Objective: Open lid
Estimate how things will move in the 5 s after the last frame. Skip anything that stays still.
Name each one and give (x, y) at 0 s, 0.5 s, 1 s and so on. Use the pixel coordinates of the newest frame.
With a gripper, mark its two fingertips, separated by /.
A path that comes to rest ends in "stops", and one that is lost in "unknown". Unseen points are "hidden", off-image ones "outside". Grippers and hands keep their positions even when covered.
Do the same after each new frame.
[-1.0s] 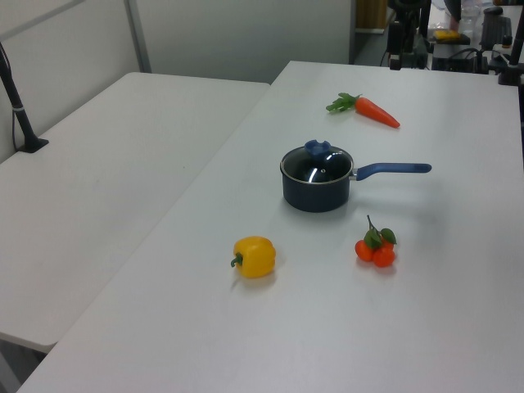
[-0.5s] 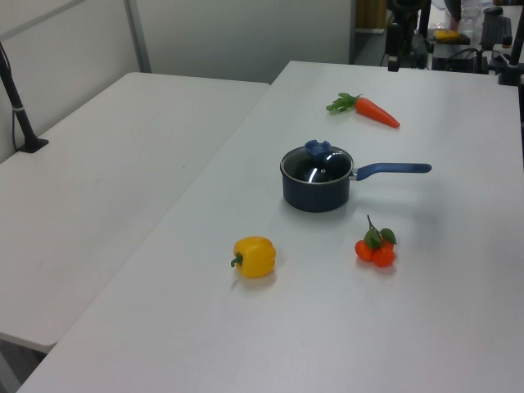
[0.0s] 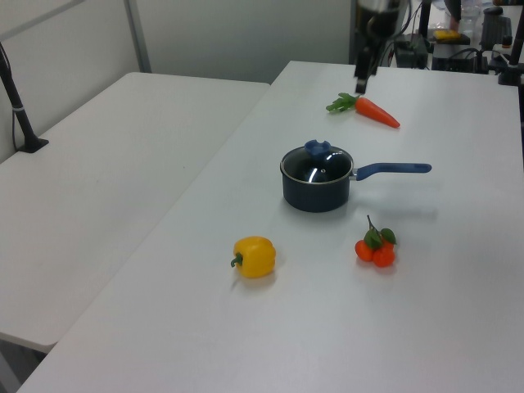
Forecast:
glass lid with blue knob: (317, 163) (317, 163) (317, 163) (317, 163) (317, 163) (317, 163) (317, 163) (316, 162) (320, 156) (339, 120) (368, 110)
gripper: (371, 77)/(360, 94) (334, 119)/(324, 137) (329, 131)/(321, 150) (329, 138)/(321, 157) (326, 140)/(319, 156) (323, 139)/(316, 154) (322, 141)/(316, 156) (321, 144)/(316, 157) (323, 141)/(318, 153) (344, 100)/(337, 111) (374, 91)/(367, 101)

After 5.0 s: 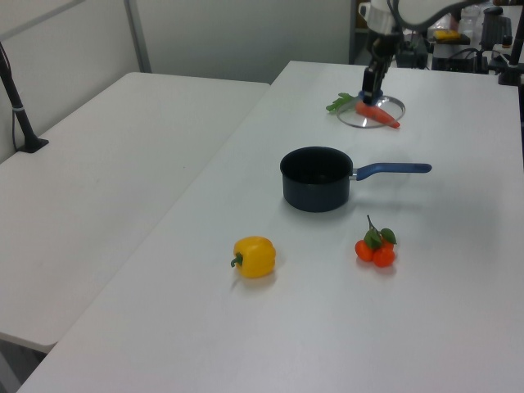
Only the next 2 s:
glass lid with blue knob: (371, 110) (374, 138) (376, 148) stops
gripper: (376, 94)/(369, 103) (380, 121)/(373, 131) (381, 135)/(375, 145) (387, 131)/(377, 147) (383, 94)/(373, 110)

